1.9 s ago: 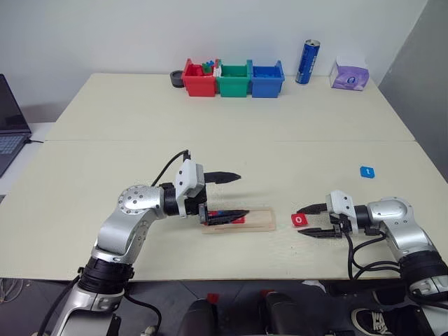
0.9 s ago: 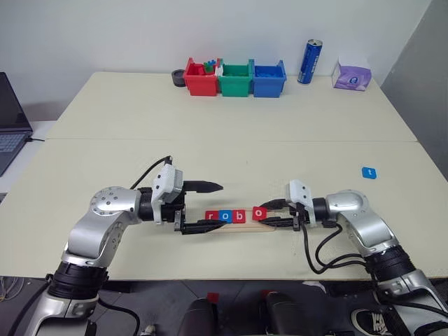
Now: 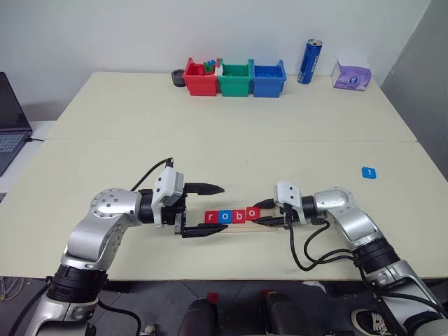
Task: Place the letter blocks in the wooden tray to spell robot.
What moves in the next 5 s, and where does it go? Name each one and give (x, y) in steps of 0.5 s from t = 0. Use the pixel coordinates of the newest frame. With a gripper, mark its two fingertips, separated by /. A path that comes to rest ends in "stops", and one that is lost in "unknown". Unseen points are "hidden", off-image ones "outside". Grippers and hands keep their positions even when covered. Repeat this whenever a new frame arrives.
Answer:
blue letter t block: (368, 172) (368, 172) (368, 172) (368, 172) (368, 172) (368, 172) hidden (368, 172) (368, 172) (370, 172) (332, 193)
left gripper: (225, 190)/(228, 226) (225, 189)/(229, 225) (226, 189)/(230, 225) (226, 190)/(230, 225) (226, 187)/(230, 223) (228, 186)/(232, 223) (248, 176)/(255, 211) (269, 163)/(280, 197) (271, 161)/(282, 195) (270, 162)/(281, 196) (250, 178)/(257, 214)
right gripper: (253, 206)/(251, 221) (253, 208)/(251, 223) (262, 191)/(260, 220) (262, 213)/(262, 216) (256, 215)/(256, 217) (270, 205)/(270, 207) (315, 177)/(315, 179) (351, 174)/(364, 176) (355, 170)/(380, 172) (362, 171)/(377, 174) (325, 192)/(339, 195)

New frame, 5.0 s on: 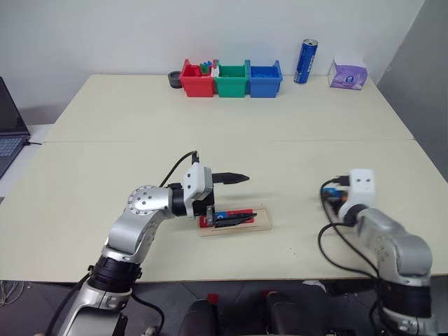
blue letter t block: (332, 193) (298, 208) (299, 216) (299, 216) (299, 216) (299, 216) (296, 212) (272, 212) (267, 215) stops
left gripper: (250, 178)/(257, 214) (244, 185)/(251, 221) (243, 185)/(250, 222) (243, 184)/(249, 221) (244, 187)/(248, 225) (247, 191)/(249, 229) (244, 191)/(246, 229) (231, 189)/(234, 226) stops
right gripper: (325, 192)/(339, 195) (292, 207)/(307, 209) (292, 208)/(308, 213) (296, 187)/(307, 205) (301, 205)/(293, 230) (300, 206)/(292, 228) (297, 205)/(292, 220) (272, 205)/(270, 221) (267, 208)/(265, 223) (264, 207)/(263, 223) (270, 201)/(269, 219)

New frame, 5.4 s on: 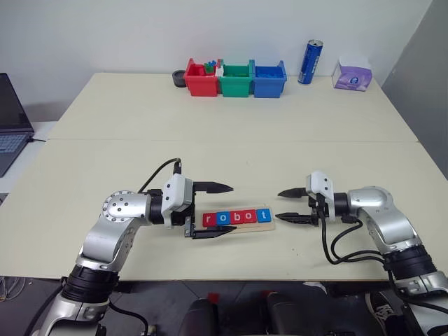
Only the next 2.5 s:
left gripper: (234, 189)/(237, 228) (234, 189)/(238, 227) (233, 188)/(237, 226) (225, 187)/(231, 223) (212, 198)/(219, 233) (204, 205)/(212, 239)
right gripper: (277, 195)/(275, 216) (272, 207)/(271, 214) (270, 210)/(270, 212) (278, 209)/(277, 213) (280, 219)/(278, 229) (282, 222)/(279, 245)

